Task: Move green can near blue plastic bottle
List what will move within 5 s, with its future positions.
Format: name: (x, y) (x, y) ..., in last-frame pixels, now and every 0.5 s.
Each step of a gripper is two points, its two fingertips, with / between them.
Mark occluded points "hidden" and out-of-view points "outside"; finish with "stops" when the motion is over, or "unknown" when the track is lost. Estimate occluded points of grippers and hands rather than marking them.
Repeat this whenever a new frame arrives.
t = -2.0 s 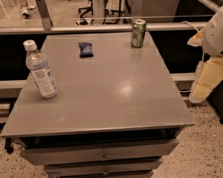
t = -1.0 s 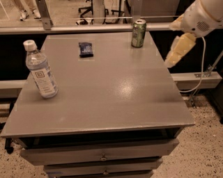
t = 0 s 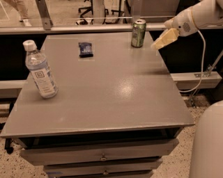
green soda can: (139, 33) (139, 33) (139, 33) (139, 33) (139, 33) (139, 33) (139, 33) (140, 33) (140, 30) (132, 30) (129, 32)
robot gripper with yellow fingers: (153, 47)/(164, 24) (149, 47)/(165, 27) (144, 45)/(163, 30) (137, 37)/(152, 27) (132, 31)/(143, 24) (130, 33)/(142, 25) (130, 34)/(140, 24) (133, 32)/(139, 25) (133, 30)/(139, 23) (126, 30)/(131, 22) (122, 32)/(128, 23)

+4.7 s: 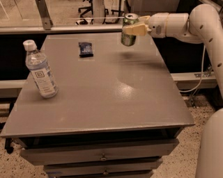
green soda can: (130, 30) (128, 34) (116, 46) (99, 64) (81, 79) (75, 80) (70, 77) (68, 69) (67, 62) (68, 68) (69, 72)
robot gripper with yellow fingers: (123, 30)/(129, 22) (122, 33)/(127, 24) (110, 46)/(115, 36) (94, 65)/(98, 52) (75, 82)/(79, 66) (69, 83)/(73, 67) (64, 80)/(68, 64) (62, 74)/(66, 57) (60, 67)/(64, 50) (63, 73)/(67, 56) (64, 77)/(67, 60)

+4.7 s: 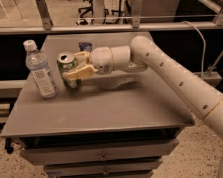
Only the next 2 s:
robot gripper with yellow fingers: (63, 75)/(67, 58) (64, 78)/(68, 61) (69, 79)/(71, 58) (75, 81)/(76, 52) (82, 82)/(81, 47)

